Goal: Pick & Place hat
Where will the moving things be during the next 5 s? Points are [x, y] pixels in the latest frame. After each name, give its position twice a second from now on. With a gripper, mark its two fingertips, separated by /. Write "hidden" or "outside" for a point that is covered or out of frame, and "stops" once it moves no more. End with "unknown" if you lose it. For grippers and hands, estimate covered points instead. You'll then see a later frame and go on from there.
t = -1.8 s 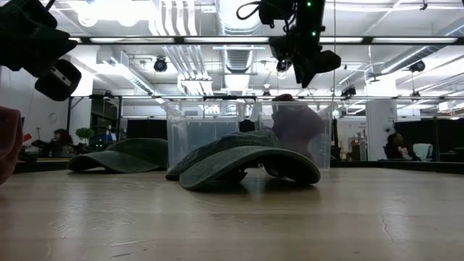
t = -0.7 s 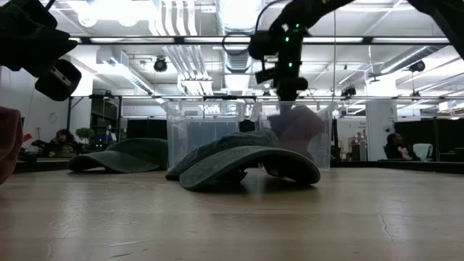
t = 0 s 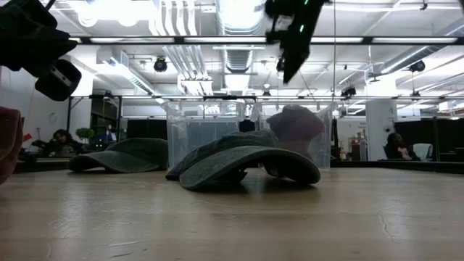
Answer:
robot's left gripper: [72, 46]/[68, 41] [72, 46]/[68, 41] [73, 38]/[69, 33] outside outside outside outside outside outside outside outside
robot's right gripper: [284, 83]/[284, 83] [301, 6]/[301, 6] outside outside [371, 2]/[371, 2] [376, 14]/[376, 14] [376, 12]/[376, 12] [384, 7]/[384, 7] [382, 17]/[382, 17] stops

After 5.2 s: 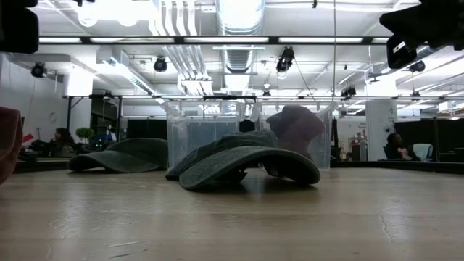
dark red cap: [6, 144] [6, 144] [6, 144] [6, 144] [6, 144] [6, 149] [6, 158] [6, 167] [38, 101] [71, 35] [189, 14]
robot's right gripper: [382, 19]/[382, 19] [382, 21]/[382, 21] [382, 21]/[382, 21] [382, 21]/[382, 21] [381, 29]/[381, 29] stops

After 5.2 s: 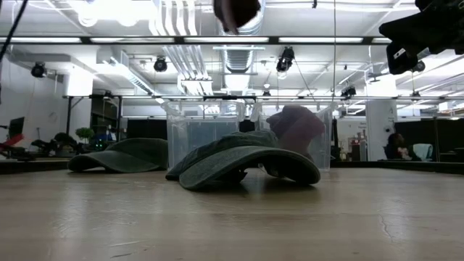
dark red cap: [236, 6] [273, 35] [284, 71] [283, 84] [275, 77] [273, 99] [277, 102] [279, 102] [280, 102] [283, 101] [285, 108]
robot's left gripper: outside [274, 9]/[274, 8] [286, 47]/[286, 47] [283, 44]/[284, 44] [279, 44]/[279, 44] [279, 78]/[280, 78] [283, 79]/[285, 78] [285, 79]/[287, 78] [283, 80]/[290, 76] [280, 66]/[293, 60] [286, 89]/[298, 84]

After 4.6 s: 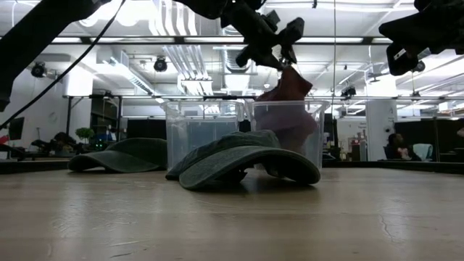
dark red cap: [283, 101] [286, 110] [287, 115] [290, 109] [290, 108] [290, 109] [290, 109] [290, 109] [289, 114] [287, 122] [286, 125]
robot's left gripper: [281, 64]/[293, 58] [289, 97]/[302, 92] [295, 107]/[307, 102] [294, 77]/[304, 70] [263, 54]/[273, 45] [214, 49]/[224, 43] [190, 62]/[198, 51] [159, 62]/[166, 50] [155, 69]/[162, 57] stops
robot's right gripper: [381, 28]/[381, 28] [381, 28]/[381, 28] [380, 28]/[380, 28] [381, 28]/[380, 28] [381, 22]/[381, 22] [369, 2]/[369, 2] [341, 8]/[341, 8] [305, 37]/[305, 37] [280, 80]/[280, 80] [277, 117]/[277, 117] [278, 127]/[278, 127]

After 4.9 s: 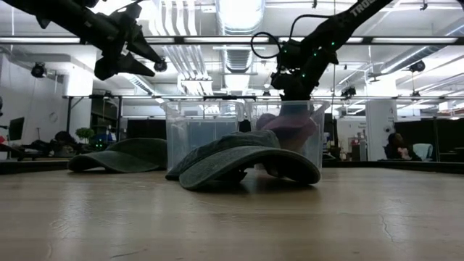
robot's left gripper: [155, 71]/[162, 59] [155, 71]/[162, 59] [155, 71]/[162, 59] [155, 71]/[162, 59] [155, 70]/[162, 59] [155, 70]/[157, 56] [97, 101]/[98, 89] [91, 119]/[90, 124] [87, 132]/[83, 137] [89, 132]/[88, 137] [89, 134]/[86, 140]
robot's right gripper: [278, 125]/[278, 125] [279, 125]/[279, 125] [272, 79]/[272, 79] [300, 24]/[300, 24] [351, 1]/[351, 1] [377, 4]/[377, 4] [386, 6]/[386, 6] stops

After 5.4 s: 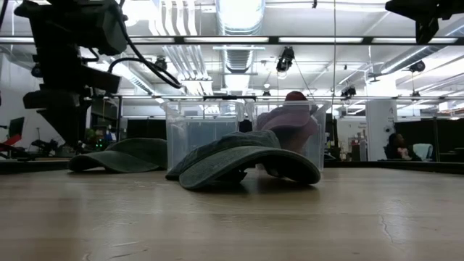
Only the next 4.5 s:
dark green cap: [126, 156] [126, 156] [126, 156] [128, 156] [129, 156] [129, 156] [126, 155] [122, 135] [146, 85] [190, 70]
robot's left gripper: [86, 138]/[81, 143] [94, 145]/[90, 149] [93, 155]/[90, 163] [104, 149]/[101, 160] [110, 156]/[106, 169] [111, 157]/[106, 172] [111, 155]/[111, 156] [114, 115]/[114, 115] [133, 47]/[133, 47] [180, 26]/[180, 26]

